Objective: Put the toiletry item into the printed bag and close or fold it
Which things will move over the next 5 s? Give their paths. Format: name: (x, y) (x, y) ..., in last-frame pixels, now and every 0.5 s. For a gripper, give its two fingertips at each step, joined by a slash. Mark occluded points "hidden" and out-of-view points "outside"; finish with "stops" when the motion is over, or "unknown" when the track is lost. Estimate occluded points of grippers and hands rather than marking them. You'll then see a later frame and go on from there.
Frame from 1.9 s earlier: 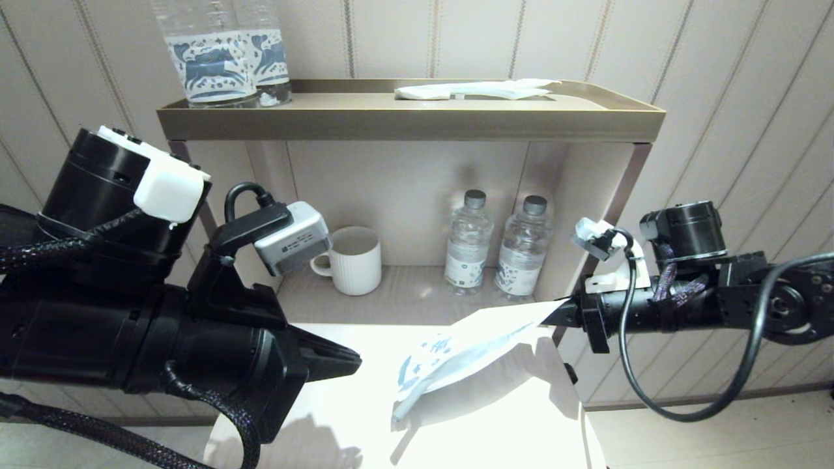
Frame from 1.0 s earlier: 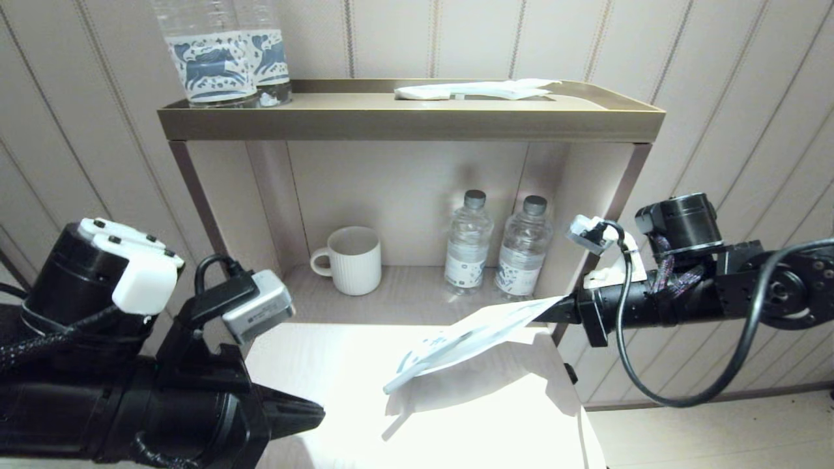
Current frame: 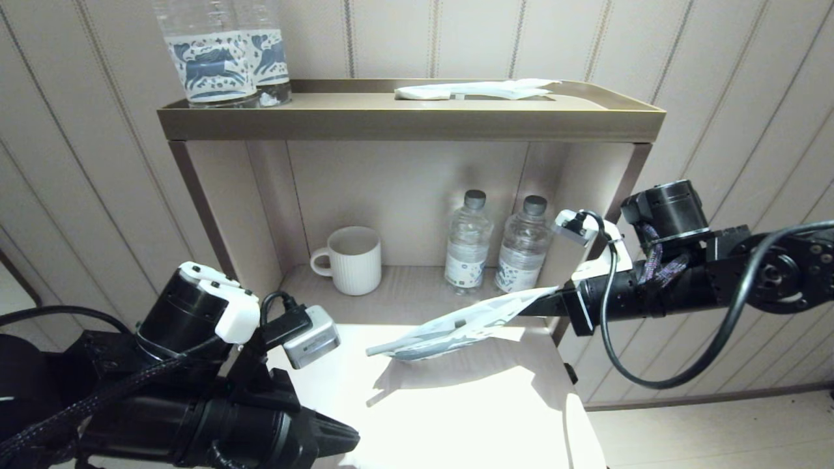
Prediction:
white bag with blue print: (473, 323) (474, 323) (474, 323) (473, 320) (472, 314) (469, 314) (463, 318) (457, 322) stops
gray toothbrush: (430, 335) (431, 336) (433, 338) (431, 330) (425, 313) (422, 311) (418, 315) stops
robot's left gripper: (360, 434)/(361, 436) (366, 410)/(383, 435) (379, 386)/(414, 430) (398, 346)/(441, 390) (397, 311)/(445, 349) (401, 312)/(449, 347) (357, 319)/(400, 348) (351, 332)/(393, 362) (342, 322)/(382, 352) (340, 305)/(375, 333) (350, 307)/(386, 337)
robot's right gripper: (514, 309)/(515, 308) (515, 308)/(516, 308) (516, 310)/(517, 309) (516, 311)/(517, 310) (515, 313)/(516, 312) (513, 316)/(514, 315) (512, 320)/(513, 319) (509, 322)/(510, 321) (509, 325)/(509, 324) (509, 329)/(510, 328) (507, 334)/(508, 333)

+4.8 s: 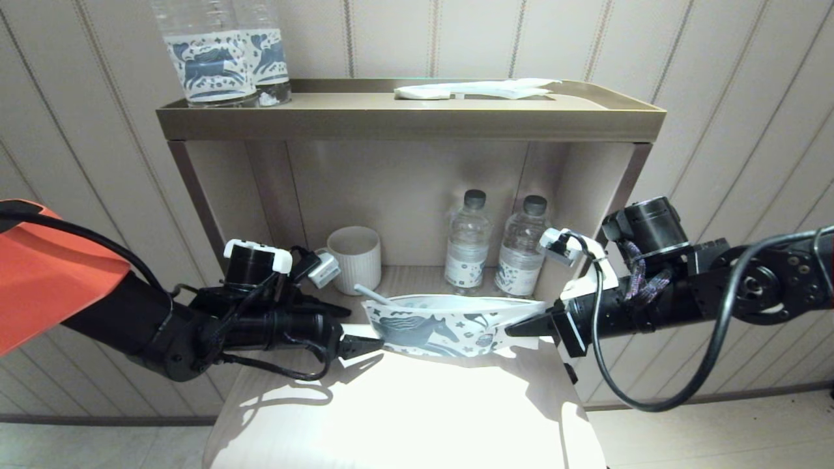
robot's left gripper: (350, 307)/(385, 336) (349, 304)/(384, 334) (354, 306)/(389, 338) (355, 307)/(391, 338) (343, 290)/(379, 319) (318, 255)/(347, 274) (340, 264)/(340, 264) (367, 269)/(368, 270) (378, 269)/(379, 270) (376, 270)/(376, 270) (368, 255)/(369, 255)
robot's right gripper: (507, 331)/(507, 330) (506, 346)/(507, 344) (504, 366)/(505, 364) (500, 354)/(501, 352) (499, 354)/(500, 352) (499, 356)/(500, 354) (497, 358)/(498, 356) stops

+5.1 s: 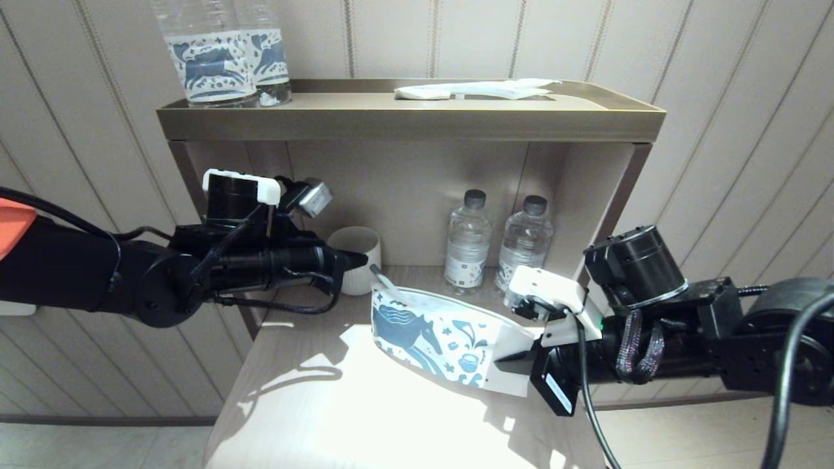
robot's left gripper: (367, 254)/(368, 254) (370, 254)/(371, 254) (388, 263)/(389, 263) (391, 261)/(392, 262) (367, 244)/(368, 245) (372, 245)/(373, 246) (385, 256)/(386, 257) (398, 263)/(399, 263) (399, 260)/(400, 261) (377, 255)/(378, 255) (384, 270)/(385, 270)

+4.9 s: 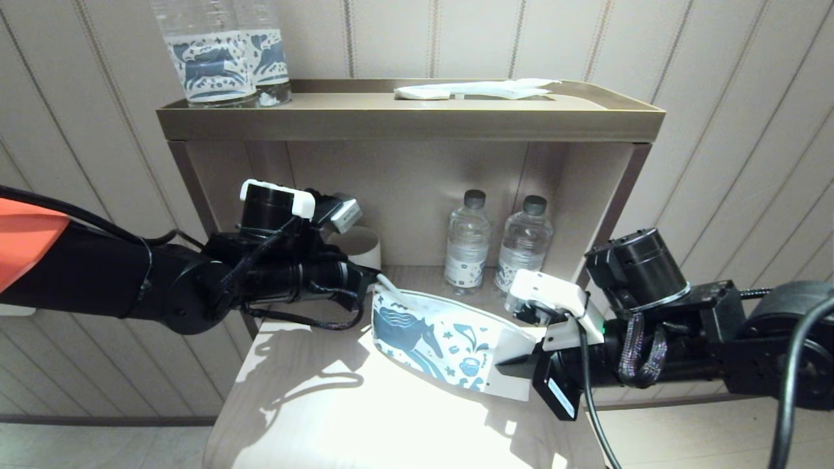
white bag with blue print: (453, 343) (455, 343) (454, 343) (452, 344) (454, 348) (450, 350) (447, 350) (446, 348) (452, 348) (463, 349) (473, 336)
robot's left gripper: (381, 269)/(382, 270) (399, 267)/(399, 268) (383, 263)/(384, 264) (382, 261)/(383, 261) (397, 277)/(398, 278) (406, 280)/(407, 281) (348, 241)/(349, 241) (316, 293)/(322, 297) (300, 295)/(327, 320) (299, 299)/(333, 331) (304, 302)/(340, 338)
robot's right gripper: (497, 367)/(498, 365) (497, 367)/(498, 365) (497, 368)/(498, 365) (496, 370)/(496, 368) (495, 371)/(496, 369) (495, 371)/(496, 369) (495, 370)/(496, 368) (497, 363)/(498, 361) (502, 351)/(502, 349) (506, 329)/(507, 327) (521, 298)/(522, 296)

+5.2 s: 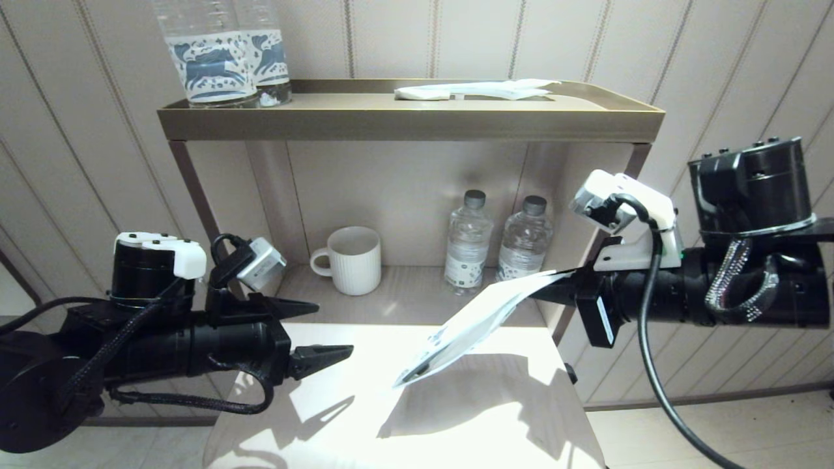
white bag with blue print: (477, 323) (474, 289) (475, 280) (478, 277) (480, 276) (481, 278) (479, 285) (476, 285) (473, 278) (471, 278) (466, 289)
robot's left gripper: (318, 303)/(355, 342) (345, 323)/(382, 367) (357, 302)/(396, 351) (386, 312)/(427, 367) (399, 316)/(441, 368) (413, 309)/(457, 357) (418, 318)/(445, 345) (434, 330)/(435, 331) (409, 296)/(411, 297) (401, 291)/(402, 292) (403, 311)/(404, 312)
robot's right gripper: (521, 287)/(522, 285) (519, 254)/(520, 253) (519, 248)/(520, 248) (520, 244)/(521, 243) (523, 237)/(524, 236) (523, 239)/(524, 238) (521, 241)/(523, 240) (521, 242)/(522, 241) (515, 262)/(517, 261) (506, 281)/(521, 270) (513, 269)/(545, 244)

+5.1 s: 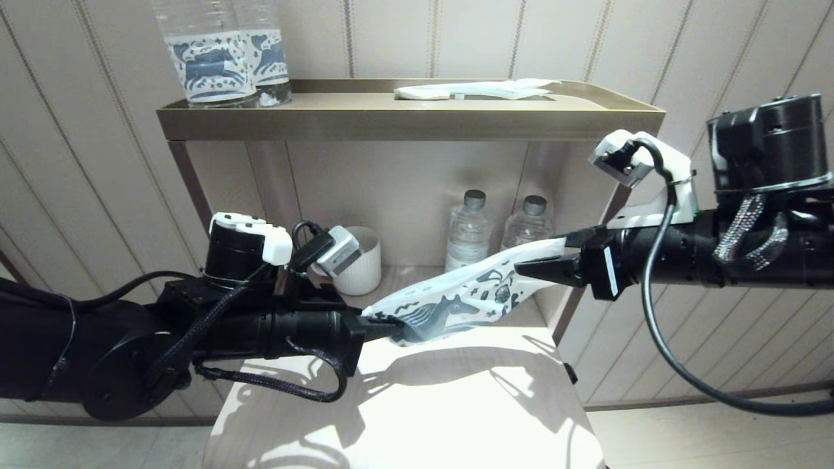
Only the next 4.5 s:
white bag with blue print: (465, 293) (477, 336) (509, 328) (546, 349) (584, 374) (600, 367) (610, 374) (563, 358) (533, 354) (519, 344)
robot's left gripper: (403, 317)/(404, 319) (403, 338)/(404, 339) (425, 310)/(425, 312) (467, 335)/(468, 336) (487, 352)/(488, 354) (494, 335)/(495, 337) (503, 321)/(504, 323) (470, 332)/(471, 334) (446, 318)/(447, 320) (434, 310)/(435, 311)
robot's right gripper: (515, 266)/(549, 240) (522, 257)/(562, 225) (522, 283)/(541, 254) (528, 287)/(528, 285) (513, 320)/(514, 311) (493, 342)/(497, 308) (482, 339)/(491, 297) (500, 339)/(509, 286) (517, 360)/(521, 295) (532, 368)/(534, 297)

